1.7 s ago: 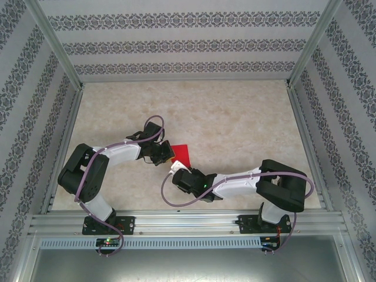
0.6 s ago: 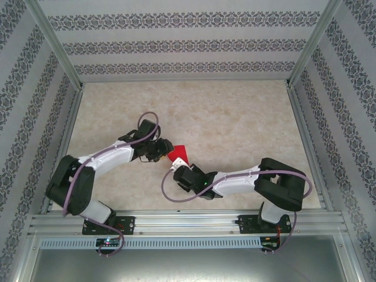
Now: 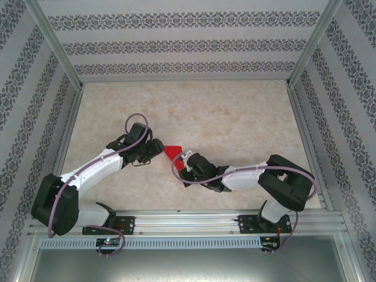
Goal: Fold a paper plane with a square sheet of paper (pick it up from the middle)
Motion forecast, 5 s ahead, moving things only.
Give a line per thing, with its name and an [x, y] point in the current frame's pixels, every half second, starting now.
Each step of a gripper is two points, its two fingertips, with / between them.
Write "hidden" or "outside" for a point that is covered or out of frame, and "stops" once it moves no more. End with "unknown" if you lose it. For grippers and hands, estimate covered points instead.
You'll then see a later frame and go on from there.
robot's left gripper: [153, 154]/[162, 148] [156, 156]/[163, 151] [167, 157]/[174, 153] [179, 158]/[186, 154] [182, 157]/[188, 154] [182, 158]/[189, 155] [183, 157]/[189, 154] [183, 157]/[190, 154] [183, 156]/[190, 152] [168, 148]/[181, 142] [162, 155]/[175, 147]
robot's right gripper: [180, 172]/[181, 172] [186, 170]/[186, 170] [185, 168]/[186, 168] [184, 166]/[184, 166] [184, 166]/[184, 166] [185, 166]/[187, 167] [186, 166]/[190, 167] [184, 166]/[188, 167] [184, 166]/[184, 166] [185, 165]/[185, 165] [182, 170]/[182, 170]

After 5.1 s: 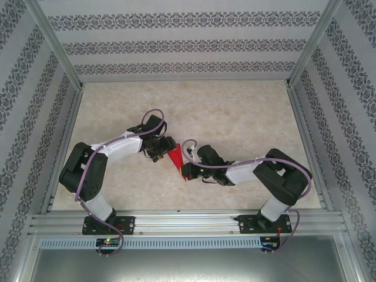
robot's left gripper: [163, 156]/[174, 149] [167, 155]/[170, 153] [168, 155]/[169, 154] [169, 155]/[169, 155] [169, 155]/[170, 154] [154, 149]/[164, 143] [157, 157]/[165, 152] [169, 156]/[175, 152] [177, 158]/[183, 154] [179, 159]/[185, 156] [179, 161]/[185, 157]

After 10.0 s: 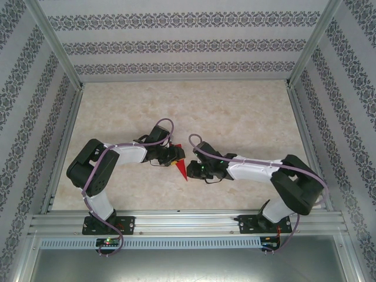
robot's right gripper: [189, 173]/[192, 174] [179, 171]/[179, 171] [181, 174]/[181, 174] [185, 177]/[186, 177] [189, 181]/[189, 181] [180, 171]/[180, 172] [184, 179]/[185, 179] [188, 179]/[188, 179] [180, 169]/[180, 169] stops

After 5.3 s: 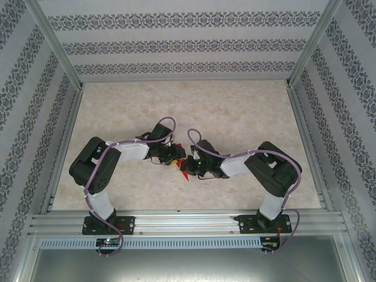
robot's left gripper: [179, 161]/[185, 157] [178, 160]/[185, 158] [177, 160]/[184, 157] [174, 156]/[181, 153] [170, 152]/[176, 149] [165, 146]/[172, 143] [158, 135]/[164, 131] [178, 156]/[184, 153] [173, 154]/[179, 151] [169, 148]/[174, 144] [162, 140]/[168, 136]

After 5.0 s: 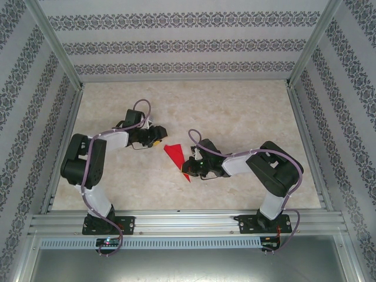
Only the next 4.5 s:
robot's left gripper: [162, 140]/[168, 136] [179, 159]/[185, 157] [179, 160]/[185, 157] [180, 159]/[185, 157] [178, 157]/[185, 155] [166, 144]/[179, 142] [166, 155]/[182, 154] [167, 155]/[178, 154] [160, 157]/[176, 155] [164, 154]/[178, 151]
robot's right gripper: [182, 171]/[182, 172] [182, 171]/[182, 171] [182, 171]/[182, 171] [189, 180]/[190, 180] [198, 175]/[199, 175] [204, 162]/[213, 165] [202, 164]/[212, 167] [195, 163]/[204, 166] [188, 160]/[197, 163] [188, 161]/[196, 164]

